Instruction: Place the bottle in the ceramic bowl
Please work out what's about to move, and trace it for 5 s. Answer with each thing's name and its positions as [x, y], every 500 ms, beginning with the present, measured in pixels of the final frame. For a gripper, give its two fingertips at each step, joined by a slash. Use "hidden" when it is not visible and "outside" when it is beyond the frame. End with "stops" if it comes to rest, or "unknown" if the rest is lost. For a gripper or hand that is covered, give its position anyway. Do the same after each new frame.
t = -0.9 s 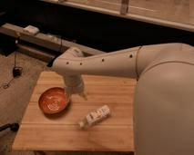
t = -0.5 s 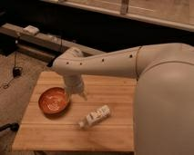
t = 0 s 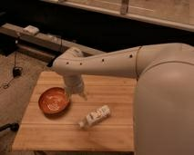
clear plastic bottle with white label: [96, 116] [96, 116] [96, 116] [96, 116] [96, 116] [96, 116] [96, 116] [94, 115] [91, 114] [90, 114] [90, 112]
robot's right gripper: [68, 101]/[87, 99] [68, 101]/[87, 100] [68, 102]/[87, 100] [69, 102]/[88, 101] [79, 114]/[98, 116] [83, 117]/[101, 124] [85, 113]/[100, 121] [83, 111]/[98, 118] [84, 114]/[100, 120] [83, 115]/[98, 120] [87, 115]/[93, 116]

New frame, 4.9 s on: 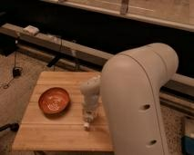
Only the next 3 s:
clear plastic bottle with white label: [90, 113] [88, 107] [76, 97] [58, 94] [50, 95] [49, 99] [50, 100]
robot's right gripper: [85, 115]/[94, 117] [88, 112]/[89, 112] [77, 101]/[78, 101] [60, 96]/[61, 96] [47, 101]/[56, 97] [41, 107]/[61, 98] [42, 107]/[62, 99]

